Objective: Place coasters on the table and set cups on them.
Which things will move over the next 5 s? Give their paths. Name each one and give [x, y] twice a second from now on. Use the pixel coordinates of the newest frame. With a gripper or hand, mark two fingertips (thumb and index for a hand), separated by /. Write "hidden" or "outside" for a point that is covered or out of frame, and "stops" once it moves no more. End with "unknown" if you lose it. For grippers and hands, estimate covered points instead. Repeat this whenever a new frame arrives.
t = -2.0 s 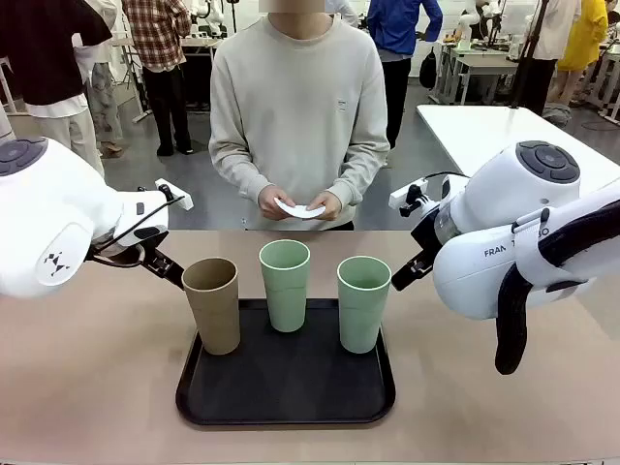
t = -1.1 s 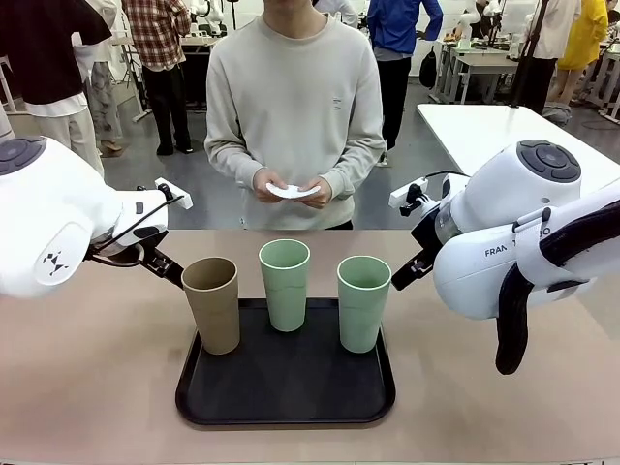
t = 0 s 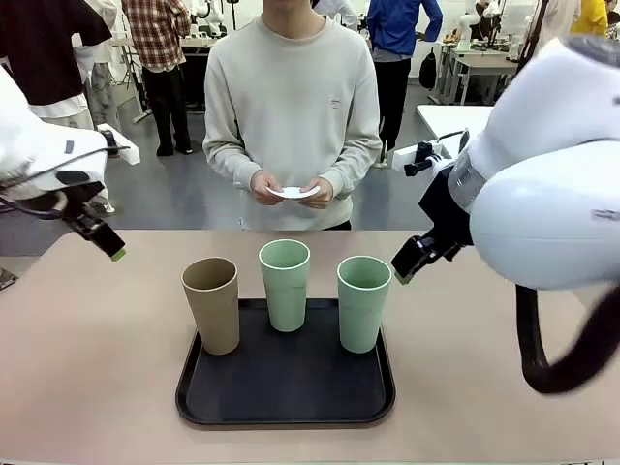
white scalloped coaster: [294, 192] [294, 192] [294, 192] [294, 192] [294, 193] [292, 194] [292, 194] [281, 199] [229, 221] [119, 271] [106, 276]
white scalloped coaster: [294, 194] [294, 194] [295, 194] [295, 194] [295, 194] [294, 195] [294, 195] [297, 197] [299, 193] [301, 180] [301, 183]
hand on the left: [281, 190]/[283, 199] [282, 190]/[283, 199] [282, 191]/[284, 199] [282, 191]/[284, 199] [282, 191]/[284, 199] [281, 192]/[282, 200] [280, 192]/[281, 200] [269, 193]/[270, 202] [217, 214]/[216, 219] [112, 261]/[100, 257] [99, 270]/[84, 268]
hand on the right: [302, 190]/[299, 200] [303, 190]/[301, 200] [303, 191]/[301, 200] [303, 191]/[301, 199] [302, 191]/[300, 199] [301, 192]/[299, 200] [302, 192]/[299, 200] [309, 192]/[301, 202] [311, 187]/[298, 198] [314, 177]/[298, 186] [314, 179]/[298, 189]
robot's left gripper: [117, 257]/[83, 229] [88, 279]/[54, 251] [86, 264]/[52, 247] [59, 219]/[43, 253] [17, 196]/[6, 243] [13, 197]/[6, 246] [13, 215]/[3, 263] [8, 212]/outside [12, 216]/[1, 265] stops
robot's right gripper: [445, 259]/[402, 280] [475, 278]/[421, 299] [482, 259]/[426, 263] [578, 192]/[564, 126] outside outside outside stops

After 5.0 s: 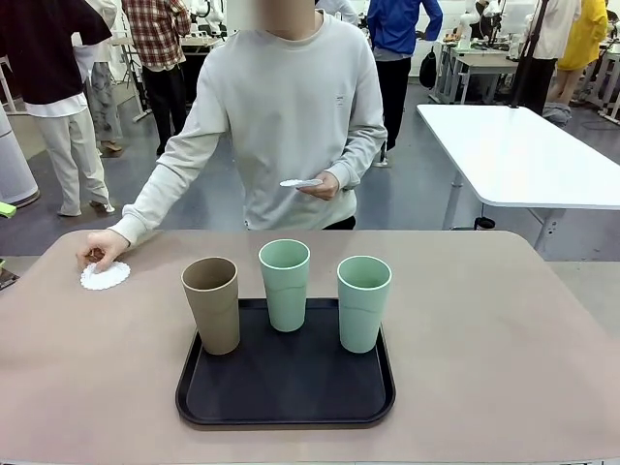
white scalloped coaster: [301, 183] [295, 195] [277, 199] [283, 199] [290, 199] [295, 198] stops
hand on the left: [99, 270]/[84, 268] [240, 224]/[233, 230] [270, 199]/[268, 206] [277, 197]/[275, 206] [283, 196]/[281, 206] [289, 196]/[287, 205] [292, 196]/[290, 205] [291, 197]/[291, 206] [288, 197]/[290, 206] [286, 197]/[289, 206] [284, 196]/[287, 206]
hand on the right: [314, 179]/[298, 189] [305, 192]/[296, 200] [283, 198]/[277, 203] [291, 197]/[286, 204] [299, 197]/[296, 205] [304, 197]/[305, 205] stops
robot's left gripper: [12, 216]/[1, 265] [12, 216]/[1, 265] [12, 216]/[1, 265] [45, 201]/[16, 215] [51, 225]/[34, 202] [66, 242]/[54, 218] [98, 236]/[107, 212] [115, 254]/[151, 224] [94, 269]/[140, 246] [106, 272]/[145, 250] [106, 278]/[147, 255]

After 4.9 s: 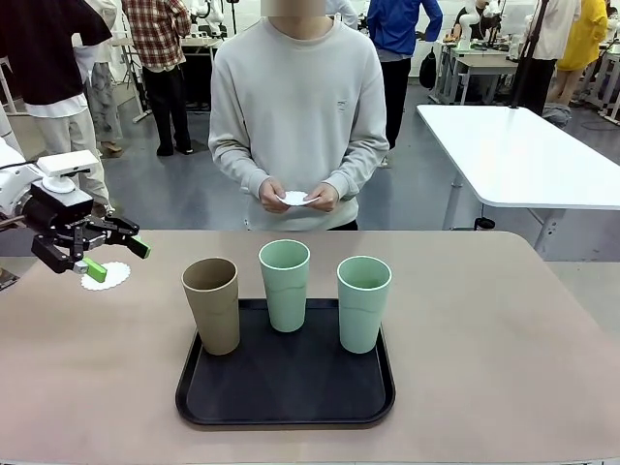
robot's left gripper: [106, 278]/[148, 255] [109, 282]/[149, 259] [128, 299]/[163, 267] [150, 300]/[179, 266] [167, 297]/[192, 267] [178, 302]/[203, 273] [180, 311]/[209, 282] [185, 310]/[214, 282] [194, 316]/[225, 288] [200, 323]/[232, 295] [206, 329]/[240, 303]

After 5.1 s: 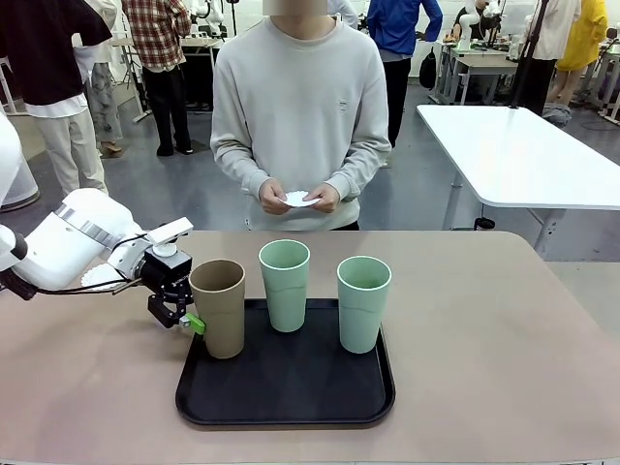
brown cup: [220, 307] [218, 310] [216, 313] [178, 281] [139, 250] [109, 225] [90, 211] [58, 196] [17, 181] [16, 188] [41, 197]
robot's left gripper: [206, 331]/[240, 305] [205, 338]/[241, 312] [208, 342]/[243, 319] [212, 334]/[242, 313] [159, 287]/[188, 255] [114, 255]/[142, 226] [107, 247]/[132, 220] [39, 211]/[57, 194] [24, 198]/[38, 182] [23, 204]/[36, 189] [52, 215]/[64, 201]

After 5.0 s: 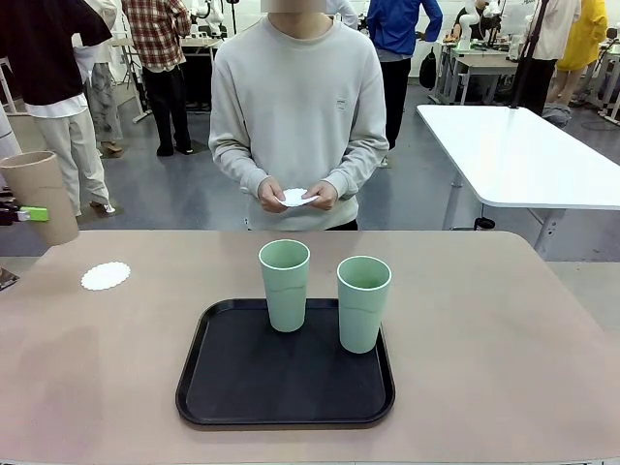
brown cup: [41, 197] [68, 206] [80, 212] [79, 214] [83, 222] [88, 235] [87, 238] [90, 241] stops
robot's left gripper: [52, 215]/[64, 201] [80, 223]/[93, 211] [86, 229]/[102, 216] [85, 231]/[100, 218] [89, 241]/[105, 225] [92, 254]/[109, 237] [91, 257]/[108, 239] [95, 260]/[113, 242] [95, 262]/[113, 244] [92, 264]/[113, 244] [88, 269]/[110, 250]

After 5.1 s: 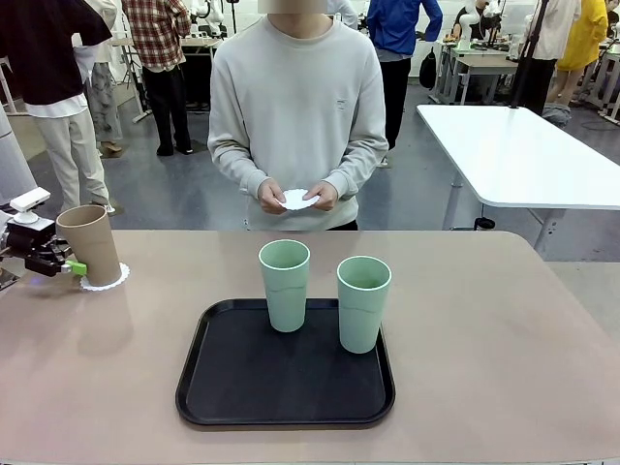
robot's left gripper: [86, 271]/[109, 251] [76, 282]/[99, 265] [60, 272]/[79, 255] [31, 233]/[31, 219] [27, 213]/[12, 201] [34, 228]/[17, 221] [33, 230]/[17, 223] [55, 238]/[19, 234] [95, 303]/[40, 311] [98, 283]/[55, 297] outside/[10, 258]

